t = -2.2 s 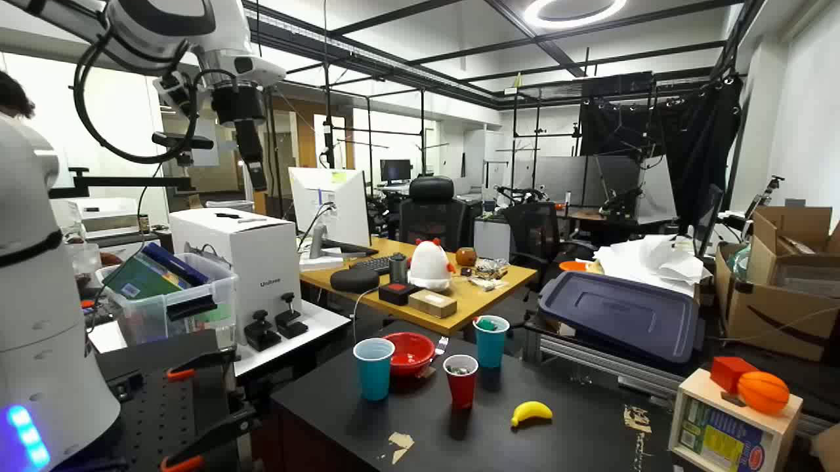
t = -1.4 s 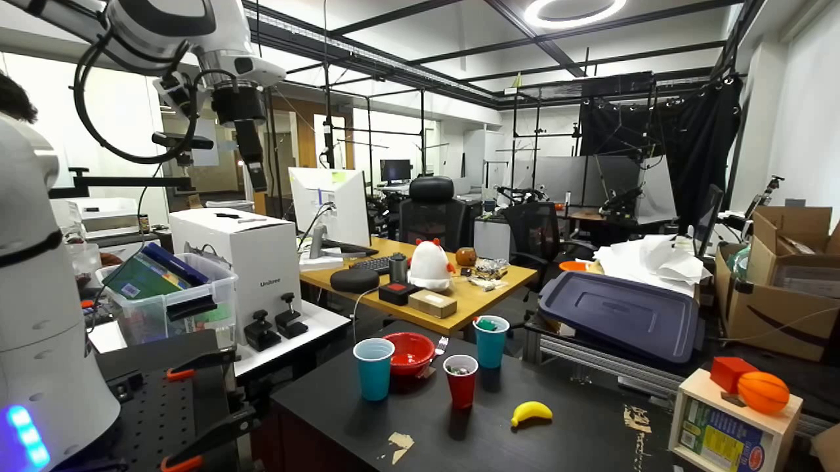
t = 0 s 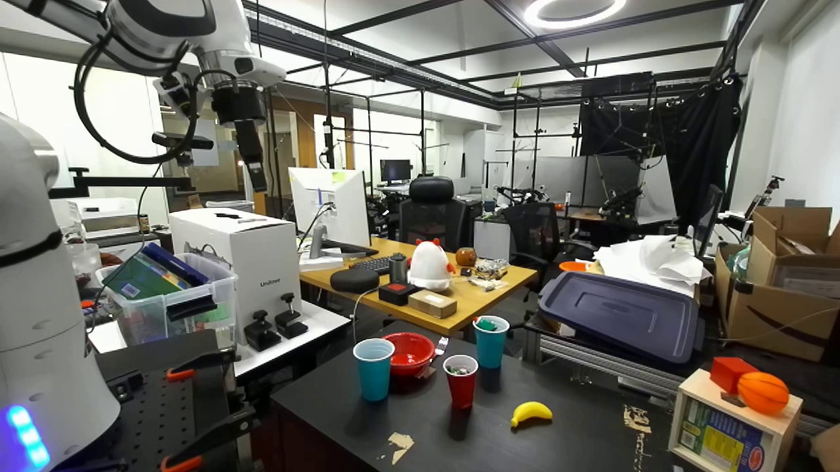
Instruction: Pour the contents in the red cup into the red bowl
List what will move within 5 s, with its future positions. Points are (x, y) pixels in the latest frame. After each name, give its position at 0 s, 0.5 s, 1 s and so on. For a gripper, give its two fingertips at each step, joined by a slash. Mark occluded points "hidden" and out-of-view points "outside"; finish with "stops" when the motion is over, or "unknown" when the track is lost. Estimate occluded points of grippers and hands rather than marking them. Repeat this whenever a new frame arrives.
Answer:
gripper: (263, 187)/(262, 190) (263, 187)/(262, 190) (267, 185)/(266, 189) (325, 180)/(318, 185) (399, 202)/(385, 206) (437, 260)/(424, 256) (450, 303)/(440, 294) (442, 332)/(432, 321) (448, 351)/(437, 338) (463, 352)/(454, 337) (452, 372)/(449, 354)

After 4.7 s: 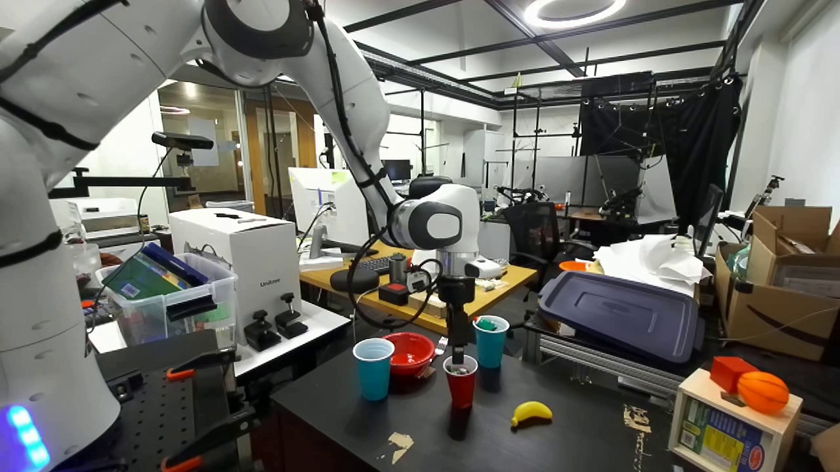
gripper: (459, 362)/(453, 345) (452, 379)/(448, 360) (459, 390)/(457, 369) (468, 386)/(465, 366) (478, 378)/(470, 358) (486, 362)/(466, 343) (498, 363)/(468, 348) (501, 362)/(469, 348) (506, 371)/(473, 356) stops

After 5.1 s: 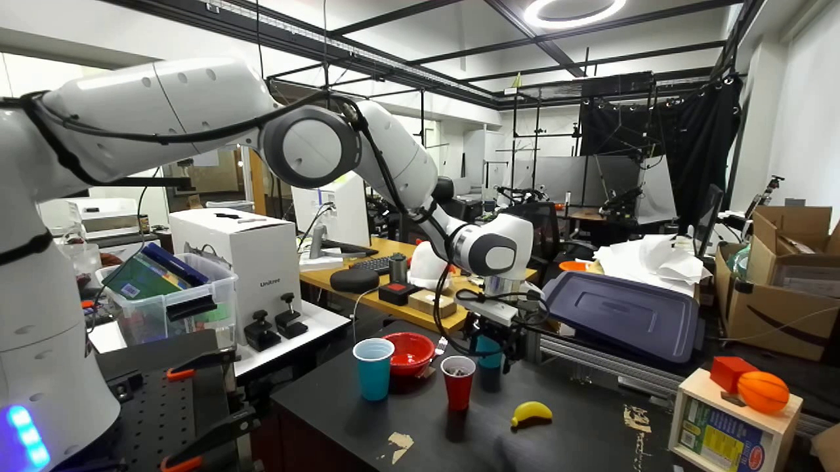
gripper: (505, 371)/(474, 355) (505, 370)/(472, 352) (503, 373)/(470, 355) (499, 380)/(465, 359) (499, 377)/(464, 358) (500, 386)/(465, 366) (498, 395)/(463, 375) (499, 386)/(464, 368) (503, 380)/(469, 362) (495, 380)/(474, 369) (484, 374)/(482, 373)

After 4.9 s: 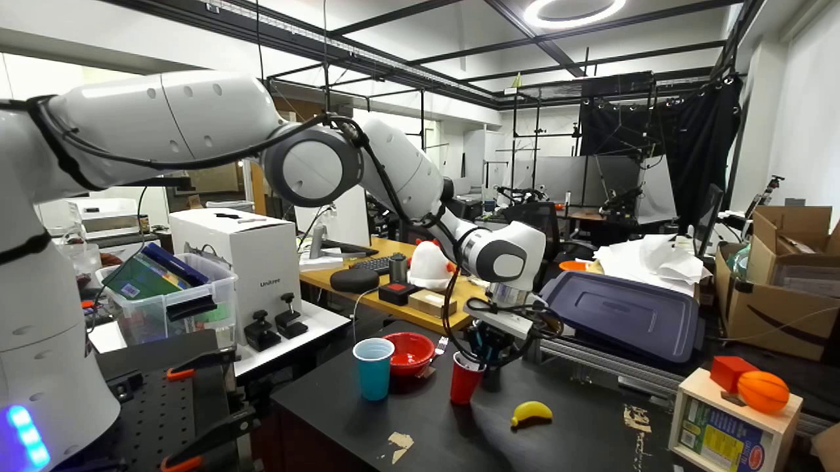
red plastic cup: (465, 378) (484, 358) (485, 332) (468, 314) (456, 308) (432, 314) (415, 322) (413, 327) (418, 328) (425, 328) (428, 327)
gripper: (487, 377)/(480, 374) (496, 358)/(494, 357) (502, 318)/(501, 318) (478, 299)/(477, 299) (465, 292)/(464, 292) (440, 299)/(439, 300) (423, 306)/(422, 306) (417, 313)/(416, 314) (422, 312)/(421, 313) (431, 310)/(430, 311) (430, 310)/(429, 311)

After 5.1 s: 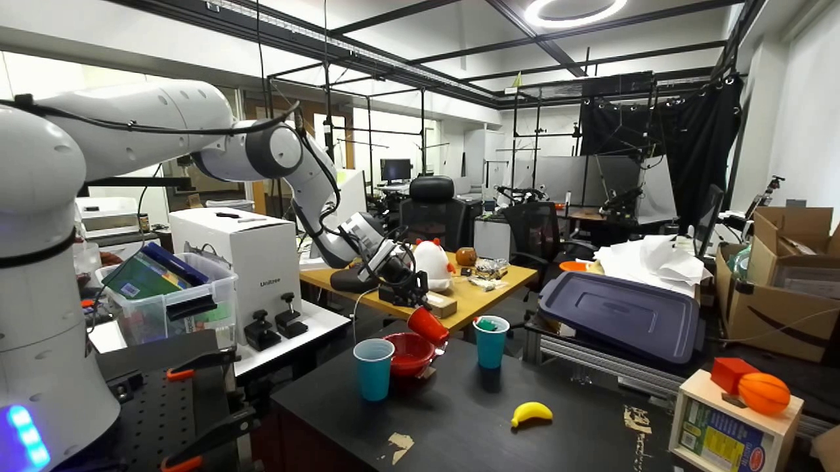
red plastic cup: (428, 326) (425, 322) (419, 316) (418, 314) (418, 314) (418, 314) (419, 315) (422, 310) (427, 303) (430, 301) (432, 298)
gripper: (429, 310)/(428, 311) (426, 306)/(425, 307) (419, 301)/(418, 302) (416, 300)/(415, 301) (415, 299)/(414, 301) (414, 299)/(413, 301) (414, 302)/(414, 303) (417, 298)/(417, 299) (421, 291)/(421, 293) stops

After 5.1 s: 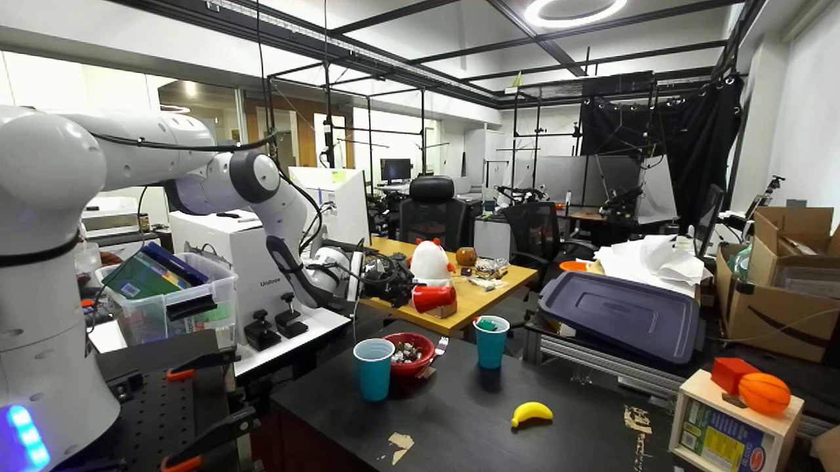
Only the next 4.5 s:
red plastic cup: (433, 298) (440, 284) (441, 275) (458, 235) (476, 240) (494, 248) (505, 267) (506, 298) (507, 325) (490, 342)
gripper: (425, 286)/(425, 287) (430, 275)/(430, 277) (431, 267)/(432, 268) (450, 222)/(450, 224) (473, 205)/(473, 206) (502, 216)/(502, 217) (510, 250)/(509, 250) (511, 285)/(511, 285) (512, 322)/(512, 321) (494, 343)/(494, 341)

